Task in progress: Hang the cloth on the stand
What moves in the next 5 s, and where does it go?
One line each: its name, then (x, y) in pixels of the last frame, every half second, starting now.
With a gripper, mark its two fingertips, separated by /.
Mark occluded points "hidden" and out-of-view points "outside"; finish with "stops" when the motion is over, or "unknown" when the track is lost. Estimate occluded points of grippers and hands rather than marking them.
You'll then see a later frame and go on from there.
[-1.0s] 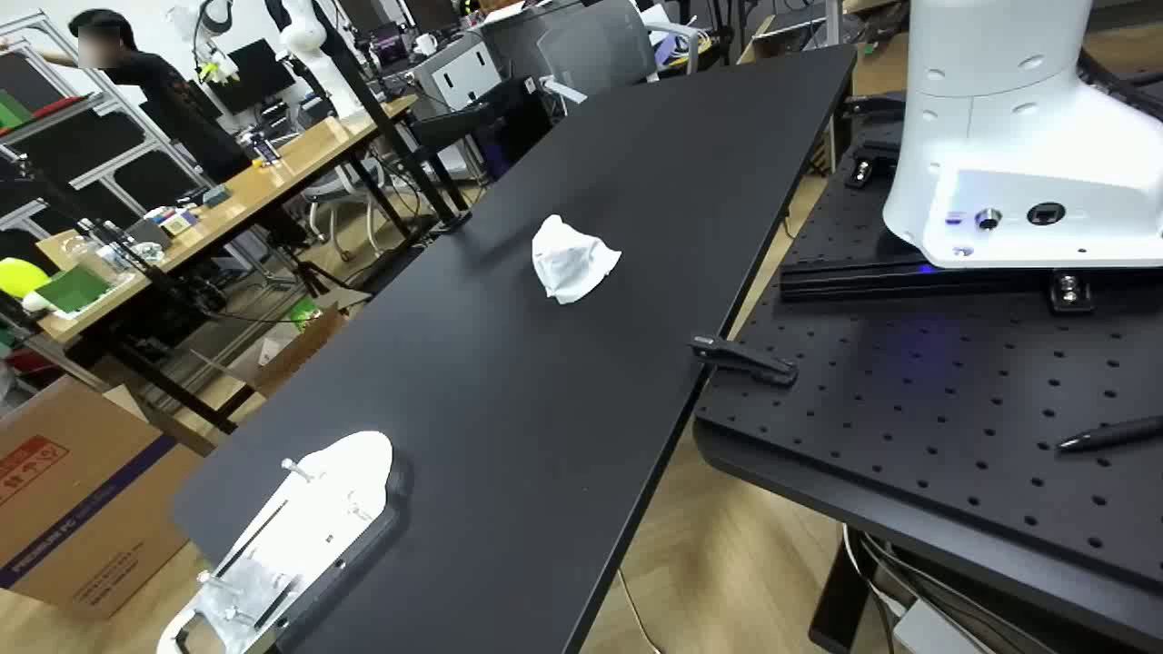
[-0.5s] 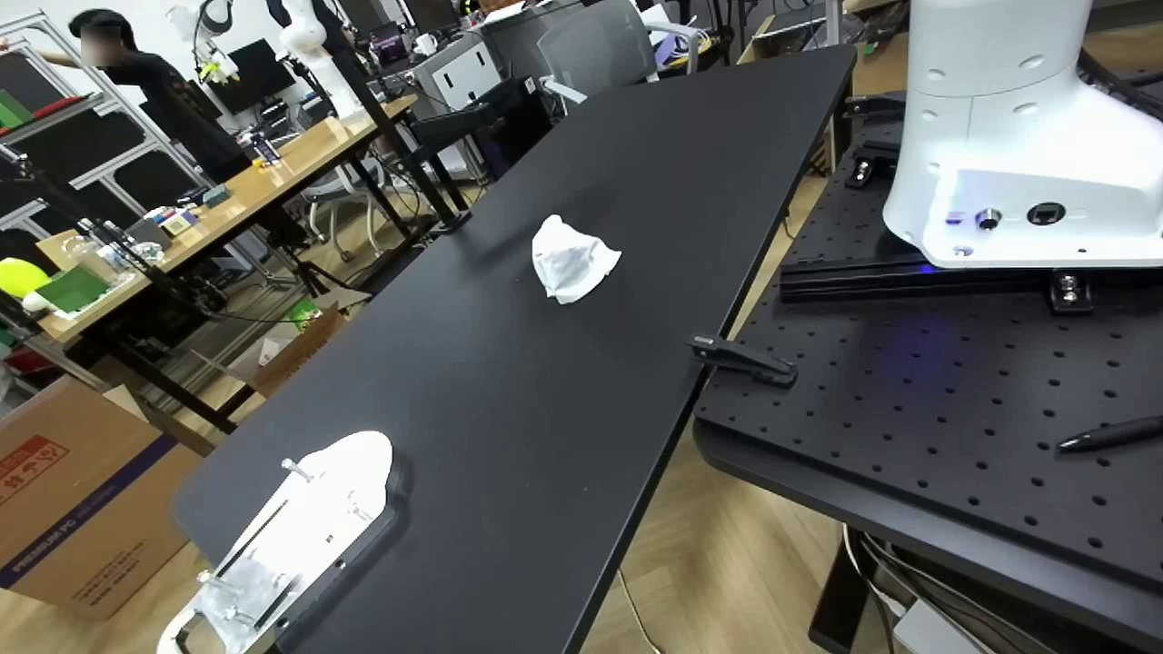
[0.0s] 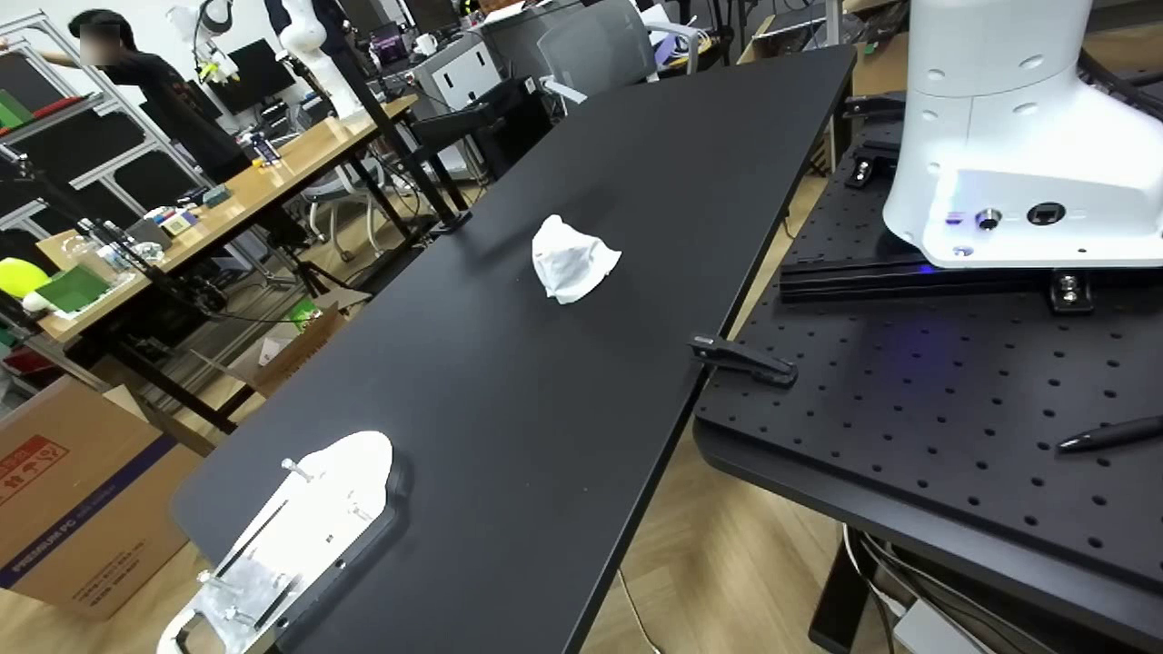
white cloth: (572, 260) (572, 260) (572, 260) (572, 260) (572, 261) (572, 262) (569, 267) (567, 268) (547, 231) (526, 192) (488, 142)
black robot gripper: outside (505, 44)/(538, 9) (537, 134)/(570, 96) (548, 175)/(581, 136) (556, 206)/(589, 167) (563, 238)/(595, 198) (554, 259)/(579, 225) (560, 259)/(570, 245) (532, 199)/(540, 187) (504, 138)/(510, 129) (467, 90)/(472, 82)

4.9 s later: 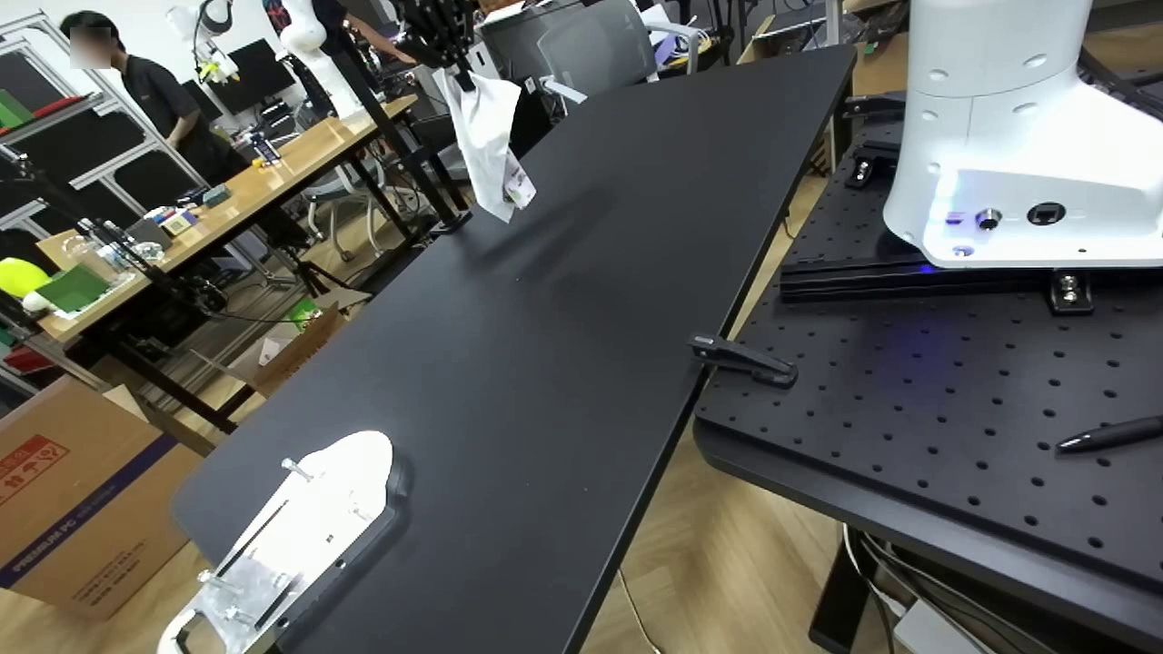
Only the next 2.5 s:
white cloth: (489, 142) (485, 147) (471, 126) (474, 129) (476, 139) (473, 147)
black robot gripper: (467, 89)/(472, 82) (464, 94)/(469, 87) (456, 75)/(462, 67) (469, 77)/(474, 70) (476, 88)/(490, 74) (473, 101)/(502, 74)

